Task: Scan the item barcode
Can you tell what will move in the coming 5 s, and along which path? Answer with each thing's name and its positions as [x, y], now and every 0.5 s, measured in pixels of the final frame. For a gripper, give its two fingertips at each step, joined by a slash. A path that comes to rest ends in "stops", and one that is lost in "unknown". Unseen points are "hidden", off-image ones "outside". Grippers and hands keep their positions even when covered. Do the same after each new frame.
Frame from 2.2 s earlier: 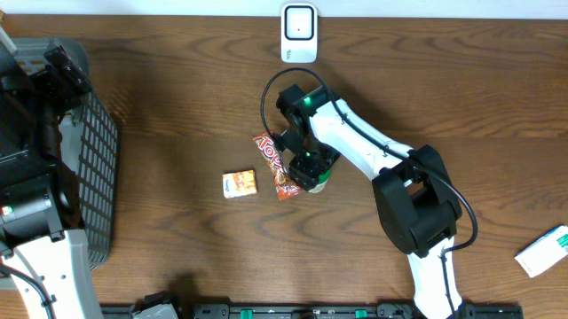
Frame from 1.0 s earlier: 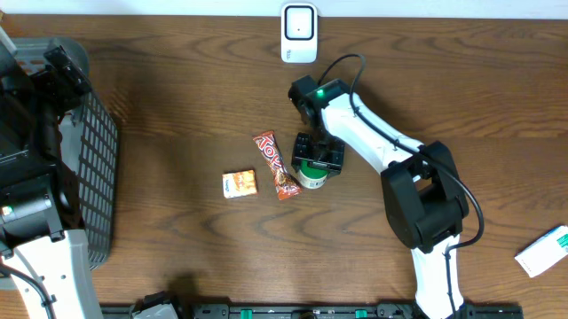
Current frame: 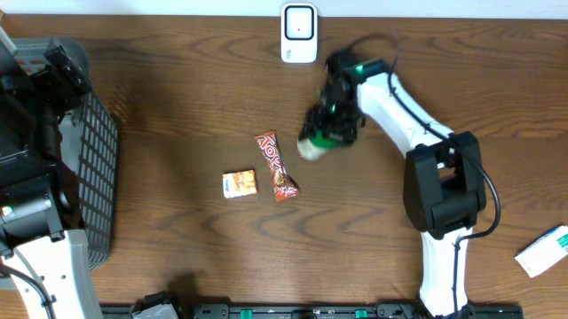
white bottle with green cap: [318, 144] [312, 44] [305, 28] [307, 12] [305, 5] [302, 8] [298, 10] [329, 18] [427, 58] [520, 126] [553, 173]
robot's right gripper: [303, 139]/[324, 145] [299, 40]/[322, 42] [294, 27]/[317, 26] [294, 8]/[317, 7] outside outside [283, 7]/[306, 3] outside [432, 57]/[464, 51] [518, 130]/[547, 137] [544, 139]/outside

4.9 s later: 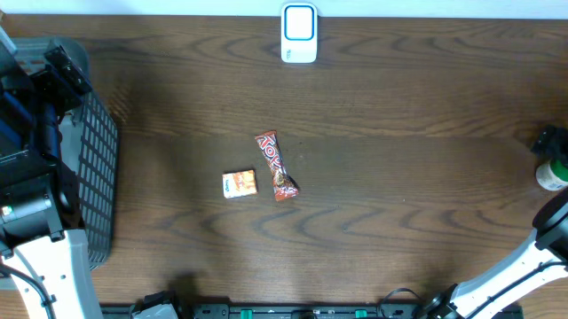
red candy bar: [276, 166] [276, 166] [276, 166] [276, 166] [276, 166] [277, 166] [280, 168] [285, 181] [293, 184] [292, 182] [327, 157]
robot's right gripper: [544, 145]/outside [556, 23]/outside [294, 101]/[330, 92] [262, 158]/[294, 145] [272, 165]/[306, 149] [264, 166]/[291, 153] [280, 172]/[287, 168] [285, 179]/[289, 179] [288, 187]/[292, 189] [285, 181]/[290, 185] [320, 155]/[323, 159]

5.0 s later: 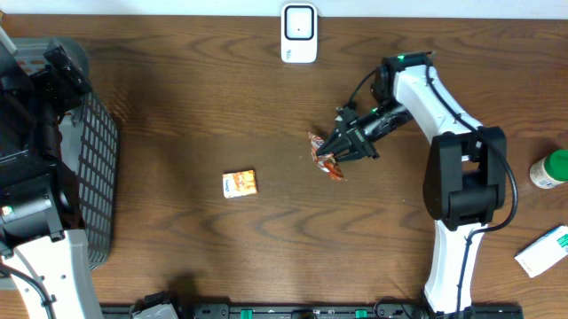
red candy bar: [327, 157] [337, 157] [329, 141] [295, 117] [276, 135] [310, 136] [345, 148] [366, 164] [331, 180] [317, 188] [318, 187]
robot's right gripper: [320, 155]/[323, 159] [331, 156]/[335, 160] [330, 133]/[332, 137] [291, 106]/[291, 108] [263, 136]/[264, 139] [300, 139]/[301, 144] [354, 140]/[356, 144] [359, 160]/[362, 162] [312, 181]/[323, 174] [304, 173]/[331, 157] [298, 163]/[313, 151]

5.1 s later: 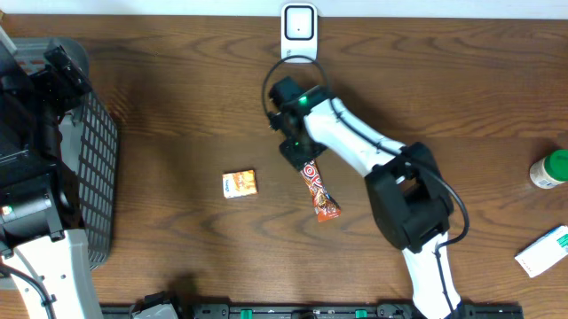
red candy bar: [318, 187] [318, 188] [320, 196] [321, 198] [321, 198] [322, 207] [323, 214] [322, 218] [321, 223] [320, 225] [310, 222]
robot's right gripper: [294, 164]/[310, 151] [290, 162]/[302, 150] [296, 165]/[304, 157] [287, 175]/[316, 148] [299, 176]/[319, 162] [309, 172]/[310, 171] [298, 185]/[333, 165] [288, 190]/[324, 183] [293, 197]/[331, 193] [302, 198]/[341, 199] [302, 193]/[303, 193]

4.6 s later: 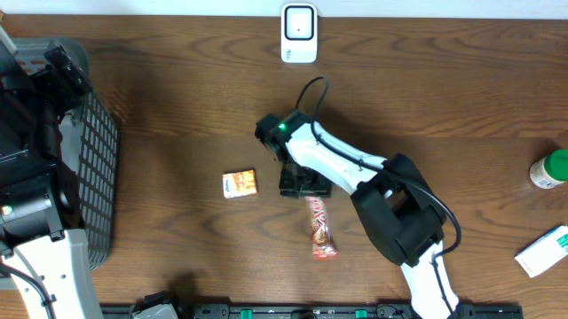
red candy bar: [320, 226] [306, 220] [289, 202] [258, 165] [219, 141] [201, 150] [212, 160] [227, 157] [225, 160] [223, 163] [224, 167]
small orange box: [240, 183] [240, 183] [240, 183] [240, 183] [240, 183] [240, 184] [245, 185] [256, 185] stops
robot's right gripper: [299, 196]/[327, 198] [301, 193]/[303, 193] [268, 183]/[270, 183] [247, 147]/[247, 146] [202, 129]/[202, 127] [192, 141]/[192, 139] [206, 149]/[205, 147] [232, 145]/[225, 132] [238, 135]/[244, 123] [243, 136]/[262, 132] [233, 147]/[241, 147]

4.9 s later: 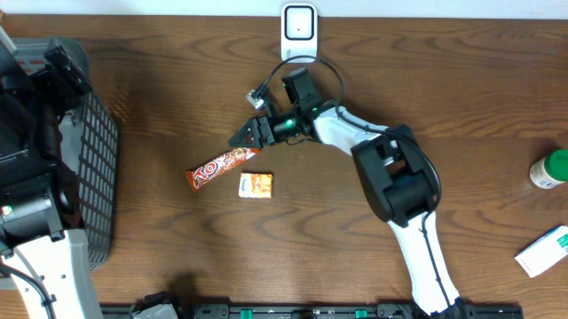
red candy bar: [222, 166] [232, 172] [243, 178] [297, 170] [362, 159] [327, 181] [326, 182] [325, 183] hidden [318, 188] [319, 192]
small orange box: [256, 185] [260, 189] [265, 192] [267, 194] [269, 196] hidden hidden hidden [261, 196] stops
robot's right gripper: [231, 145]/[243, 143] [239, 153]/[239, 153] [252, 163]/[252, 163] [331, 145]/[331, 145] [369, 140]/[369, 140] [320, 179]/[322, 177] [275, 223]/[306, 196] [260, 212]/[298, 202] [277, 197]/[313, 219] [296, 178]/[320, 209] [317, 188]/[330, 205]

